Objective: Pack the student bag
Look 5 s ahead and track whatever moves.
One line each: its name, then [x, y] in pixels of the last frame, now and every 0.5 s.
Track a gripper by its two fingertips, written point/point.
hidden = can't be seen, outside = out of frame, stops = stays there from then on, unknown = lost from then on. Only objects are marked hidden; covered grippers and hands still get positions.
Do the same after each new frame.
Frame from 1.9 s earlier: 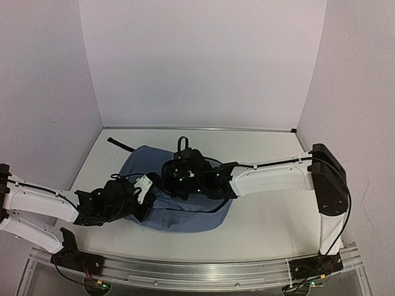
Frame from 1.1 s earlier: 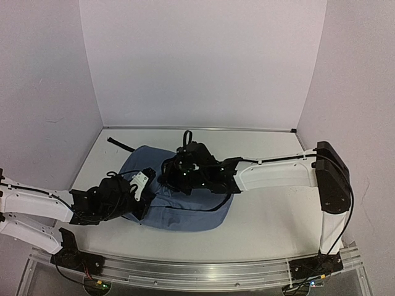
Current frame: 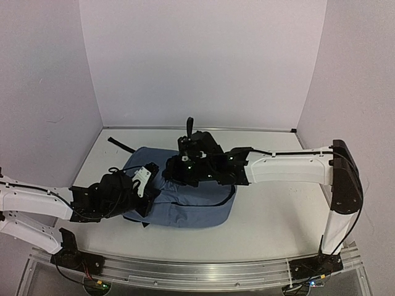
blue backpack: [177, 188] [178, 189] [179, 187] [182, 182] [183, 179] [183, 179] [183, 179] [184, 184] [185, 192] [187, 197] [188, 198]
left gripper: [160, 191]/[159, 193] [157, 190]/[155, 192] [160, 192]/[158, 194] [177, 179]/[175, 182] [187, 171]/[186, 175] [188, 163]/[186, 168] [185, 165]/[184, 170] [183, 175]/[182, 178] [184, 191]/[183, 193] [182, 199]/[181, 201] [185, 199]/[184, 202]
right gripper: [162, 174]/[164, 176] [166, 167]/[167, 170] [170, 161]/[171, 164] [174, 155]/[175, 157] [175, 152]/[177, 154] [175, 152]/[177, 155] [175, 153]/[177, 155] [176, 160]/[178, 162] [181, 163]/[182, 166] [188, 160]/[189, 162] [192, 158]/[193, 160]

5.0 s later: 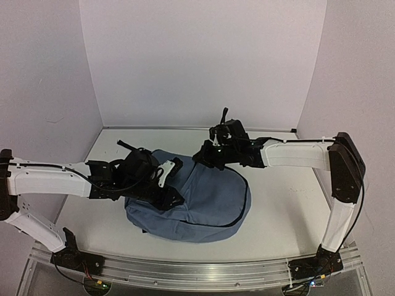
blue backpack: [188, 198] [188, 197] [189, 197] [189, 197] [188, 200] [186, 204] [185, 204] [185, 202] [191, 182] [192, 175] [192, 175]
left gripper: [185, 200]/[183, 203] [197, 184]/[196, 187] [200, 173]/[198, 176] [197, 171]/[195, 174] [190, 180]/[189, 183] [185, 183]/[184, 186] [183, 183]/[182, 186] [183, 182]/[182, 185] [192, 161]/[191, 164] [178, 142]/[178, 146] [111, 126]/[117, 136]
right gripper: [192, 158]/[193, 160] [194, 156]/[195, 159] [195, 155]/[196, 158] [195, 156]/[196, 158] [195, 158]/[196, 161] [196, 161]/[197, 164] [202, 151]/[203, 154] [222, 117]/[222, 120] [238, 123]/[246, 134] [255, 128]/[261, 141] [294, 121]/[294, 136]

